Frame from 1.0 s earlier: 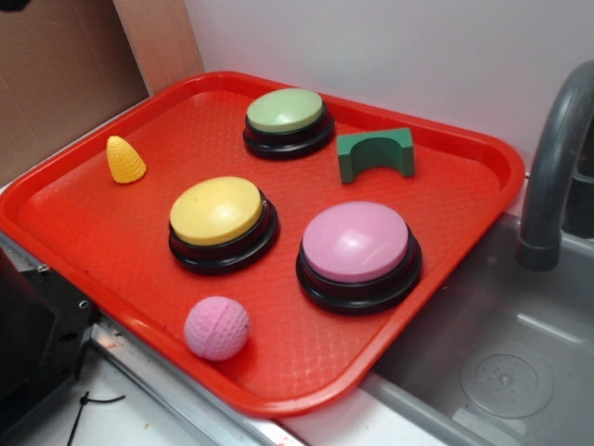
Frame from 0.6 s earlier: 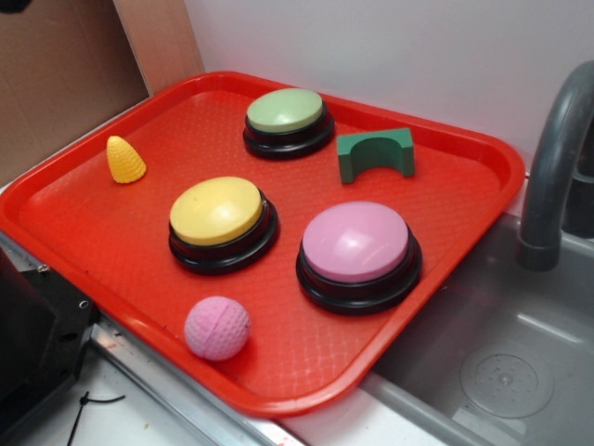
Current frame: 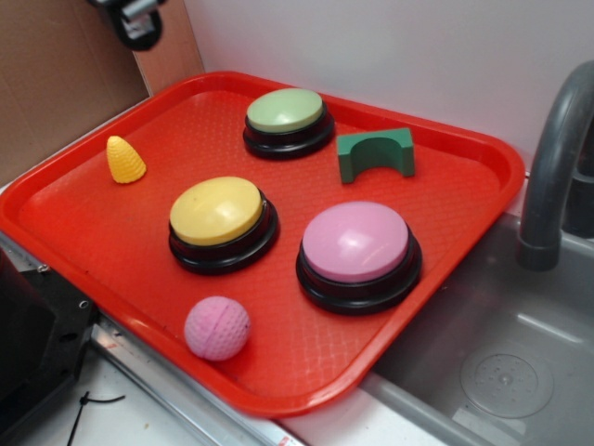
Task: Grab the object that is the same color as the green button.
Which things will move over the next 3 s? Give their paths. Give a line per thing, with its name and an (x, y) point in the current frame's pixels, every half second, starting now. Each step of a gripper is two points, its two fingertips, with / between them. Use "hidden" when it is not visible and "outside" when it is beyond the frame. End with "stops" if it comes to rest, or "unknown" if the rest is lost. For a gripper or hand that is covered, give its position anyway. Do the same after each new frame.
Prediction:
green arch block: (375, 153) (375, 153) (375, 153) (375, 153) (375, 153) (347, 133) (320, 112)
robot's right gripper: (113, 7)/(146, 37) (246, 55)/(271, 87) (321, 86)/(346, 122) (359, 113)/(383, 151) (374, 142)/(393, 181) (376, 156)/(387, 177) (330, 139)/(345, 153)

